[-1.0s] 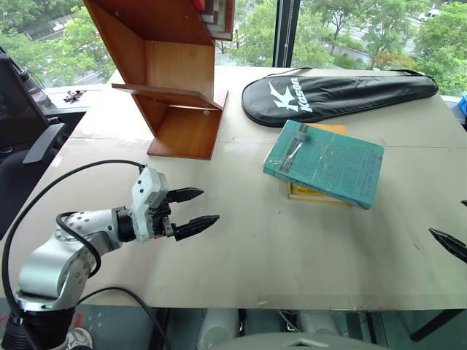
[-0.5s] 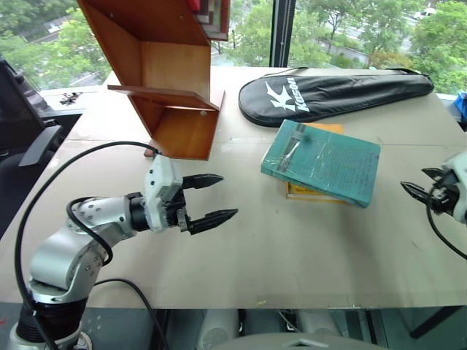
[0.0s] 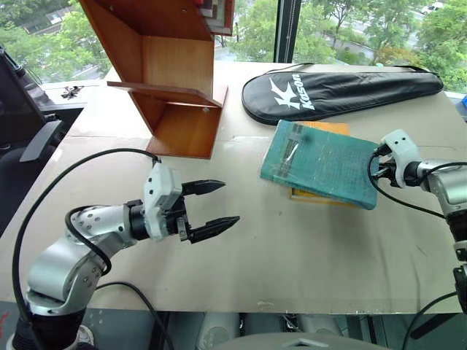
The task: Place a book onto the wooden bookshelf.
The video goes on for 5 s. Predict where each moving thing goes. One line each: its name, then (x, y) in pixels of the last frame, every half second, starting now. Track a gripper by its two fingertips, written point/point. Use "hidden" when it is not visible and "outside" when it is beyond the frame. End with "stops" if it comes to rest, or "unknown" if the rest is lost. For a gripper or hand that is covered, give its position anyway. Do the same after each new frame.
teal plastic-wrapped book: (321, 163) (296, 161) (292, 157) (288, 157) (288, 157) (285, 160) (279, 161) (280, 161) (278, 156) (279, 99) (263, 40)
yellow book: (321, 162) (309, 163) stops
left gripper: (225, 184)/(240, 217) (212, 190)/(228, 221) (209, 184)/(228, 193) (209, 184)/(227, 202) (208, 190)/(224, 219) (204, 187)/(220, 201) (222, 183)/(231, 169) (251, 179)/(258, 162) (251, 172)/(256, 164) (238, 110)/(243, 113) (215, 39)/(221, 52)
right gripper: (359, 174)/(368, 160) (321, 191)/(336, 182) (340, 212)/(347, 201) (332, 182)/(341, 166) (315, 155)/(320, 145) (337, 169)/(343, 150) (348, 211)/(360, 168) (345, 213)/(366, 172) (349, 208)/(372, 170) (354, 191)/(378, 157) (361, 170)/(386, 136)

